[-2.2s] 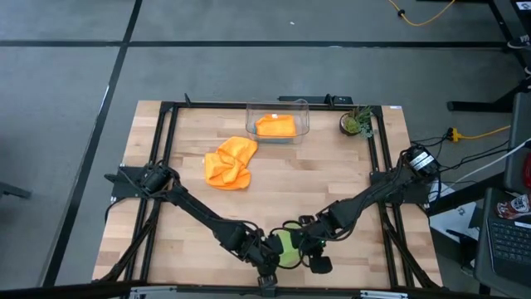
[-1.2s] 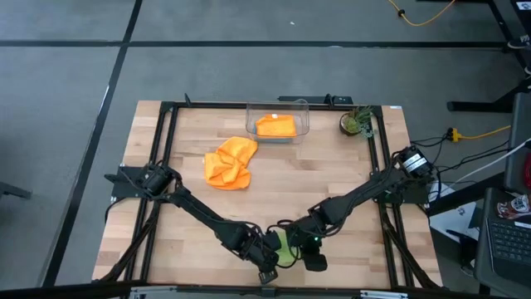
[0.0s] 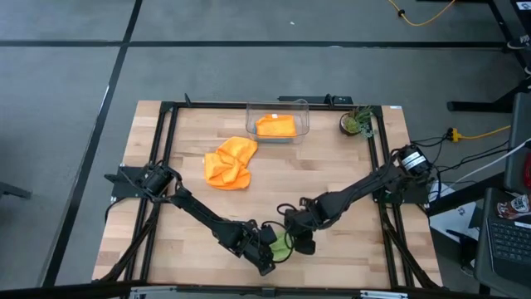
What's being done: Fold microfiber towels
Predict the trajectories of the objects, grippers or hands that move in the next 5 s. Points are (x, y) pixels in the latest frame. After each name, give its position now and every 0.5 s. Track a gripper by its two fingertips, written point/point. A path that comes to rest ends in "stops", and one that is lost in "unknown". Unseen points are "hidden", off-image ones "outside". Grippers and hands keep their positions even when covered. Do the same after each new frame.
robot's left gripper: (268, 249)/(268, 249) (268, 250)/(268, 250) (269, 249)/(269, 249) (270, 246)/(270, 246) (262, 242)/(263, 244) (264, 242)/(268, 249) (270, 252)/(273, 258) (259, 262)/(262, 270) (260, 261)/(262, 269) (256, 255)/(258, 263) (263, 253)/(264, 260)
robot's right gripper: (298, 236)/(298, 229) (292, 246)/(291, 238) (284, 249)/(284, 242) (286, 246)/(286, 239) (286, 244)/(286, 238) (286, 244)/(286, 237) (288, 246)/(288, 239) (300, 226)/(299, 219) (285, 224)/(283, 217) (282, 230)/(279, 218) (280, 239)/(276, 226)

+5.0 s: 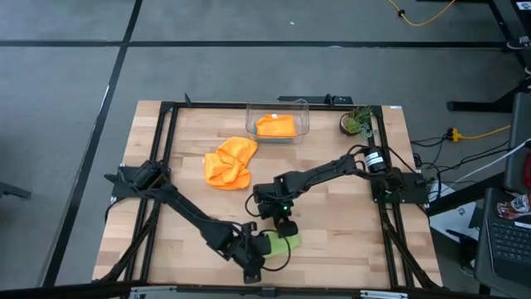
green microfiber towel: (276, 243) (277, 243) (278, 243) (278, 242) (279, 241) (278, 240) (278, 238) (276, 211) (273, 169) (276, 125) (276, 116)
robot's left gripper: (263, 253)/(264, 260) (265, 251)/(266, 257) (265, 252)/(265, 258) (267, 263)/(267, 267) (274, 260)/(275, 263) (276, 258)/(276, 261) (276, 256)/(276, 259) (275, 259)/(275, 261) (272, 263)/(273, 266) (274, 258)/(275, 261) (268, 248)/(269, 250)
robot's right gripper: (280, 239)/(276, 226) (280, 247)/(275, 234) (282, 251)/(279, 239) (280, 248)/(278, 237) (281, 249)/(278, 237) (280, 248)/(278, 239) (278, 242)/(278, 242) (274, 229)/(274, 229) (269, 181)/(269, 181) (275, 120)/(275, 119) (278, 117)/(278, 117)

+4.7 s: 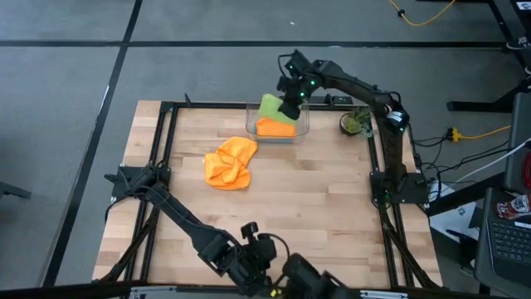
green microfiber towel: (278, 110) (275, 120) (276, 121) (277, 122) (277, 123) hidden hidden (277, 123) stops
robot's left gripper: (275, 254)/(276, 256) (264, 245)/(265, 247) (263, 243)/(264, 246) (263, 244)/(264, 246) (263, 244)/(264, 246) (223, 232)/(223, 232) (197, 205)/(201, 211) (194, 193)/(197, 201) (200, 183)/(203, 191) stops
robot's right gripper: (278, 112)/(278, 111) (276, 120)/(276, 120) (275, 123)/(275, 122) (275, 127)/(276, 119) (281, 114)/(284, 104) (279, 96)/(282, 86) (268, 150)/(270, 140) (242, 177)/(247, 165) (239, 192)/(241, 180) stops

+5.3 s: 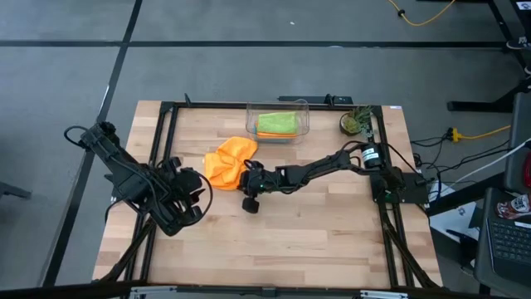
orange microfiber towel: (229, 164) (230, 170) (230, 177) (231, 181) (232, 182) (234, 183) (238, 187) (242, 191) stops
robot's left gripper: (202, 181)/(205, 189) (204, 189)/(207, 197) (211, 193)/(214, 201) (217, 194)/(219, 202) (216, 191)/(219, 198) (202, 191)/(205, 198) (207, 195)/(209, 202) (215, 203)/(217, 209) (214, 203)/(216, 209) (211, 195)/(214, 201) (218, 191)/(220, 198)
robot's right gripper: (237, 189)/(238, 188) (236, 193)/(236, 193) (233, 191)/(233, 191) (224, 186)/(224, 186) (224, 186)/(224, 186) (225, 188)/(225, 188) (229, 184)/(229, 184) (245, 199)/(245, 199) (247, 205)/(247, 205) stops

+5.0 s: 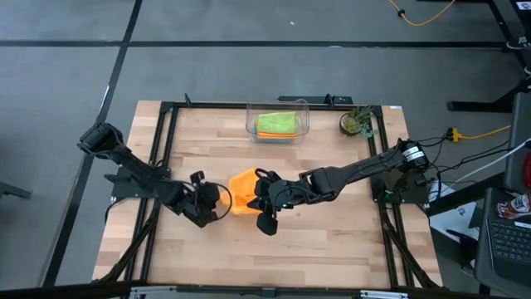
orange microfiber towel: (245, 193) (245, 193) (245, 193) (249, 190) (253, 175) (255, 175) (259, 212) (259, 221) (261, 172) (261, 166) (263, 189)
robot's left gripper: (218, 191)/(220, 198) (220, 197)/(221, 204) (223, 199)/(224, 203) (221, 196)/(221, 196) (219, 155)/(219, 155) (229, 168)/(229, 168) (234, 236)/(234, 236) (235, 252)/(235, 252) (228, 151)/(228, 151) (243, 167)/(243, 167) (254, 247)/(254, 247)
robot's right gripper: (249, 207)/(249, 207) (249, 207)/(249, 207) (249, 207)/(249, 207) (264, 198)/(264, 198) (296, 149)/(296, 149) (297, 158)/(297, 158) (297, 225)/(297, 225) (298, 239)/(298, 239) (298, 144)/(298, 144) (300, 156)/(300, 156) (301, 232)/(301, 232)

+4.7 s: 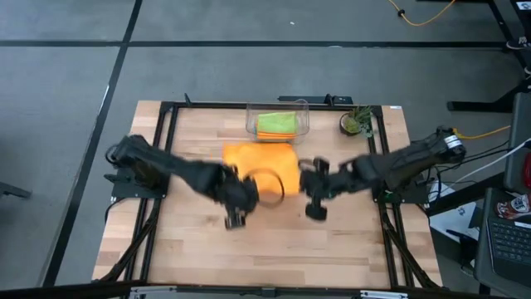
orange microfiber towel: (261, 169) (264, 203) (265, 210) (265, 205) stops
robot's left gripper: (241, 201)/(241, 201) (253, 269)/(253, 269) (240, 238)/(240, 238) (235, 206)/(235, 206) (231, 193)/(231, 193) (231, 189)/(231, 189) (230, 181)/(231, 187) (211, 196)/(213, 202) (219, 210)/(219, 218) (235, 197)/(234, 205) (236, 191)/(236, 197)
robot's right gripper: (300, 191)/(300, 191) (305, 245)/(305, 245) (294, 217)/(294, 217) (287, 182)/(287, 182) (284, 173)/(284, 173) (284, 170)/(285, 170) (283, 170)/(286, 164) (287, 161)/(292, 155) (293, 156)/(297, 149) stops

